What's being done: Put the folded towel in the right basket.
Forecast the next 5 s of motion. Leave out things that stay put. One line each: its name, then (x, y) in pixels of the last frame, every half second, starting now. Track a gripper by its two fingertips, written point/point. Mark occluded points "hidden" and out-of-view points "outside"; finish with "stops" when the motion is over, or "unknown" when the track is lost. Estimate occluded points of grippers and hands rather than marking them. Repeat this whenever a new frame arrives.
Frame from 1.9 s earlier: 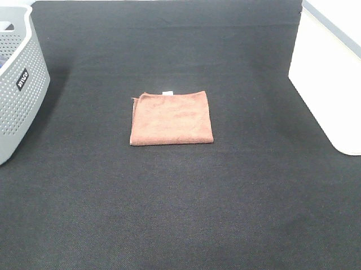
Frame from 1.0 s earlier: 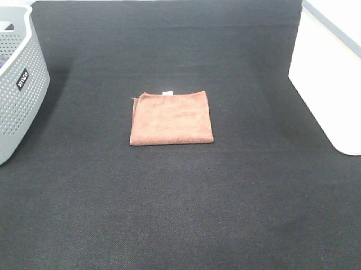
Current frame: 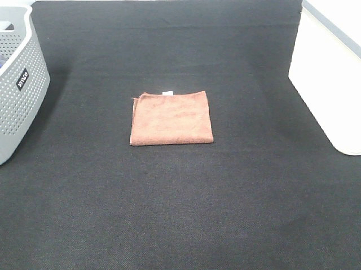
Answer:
black robot gripper: outside outside outside outside outside outside outside (252, 47)/(294, 45) (230, 65)/(267, 66) (200, 87)/(231, 94) (193, 104)/(220, 112)

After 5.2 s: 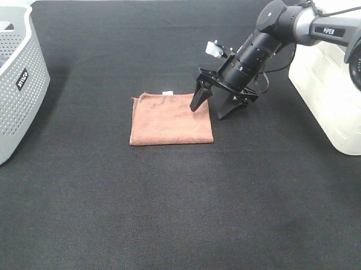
folded orange towel: (171, 119) (171, 119) (171, 119) (172, 117) (194, 91) (236, 41) (298, 24) (347, 11) hidden hidden hidden
black robot gripper: (193, 111)/(219, 118) (196, 110)/(223, 118) (190, 112)/(211, 118) (192, 113)/(196, 112) (204, 72)/(207, 72) (237, 19)/(240, 19) outside outside outside outside outside

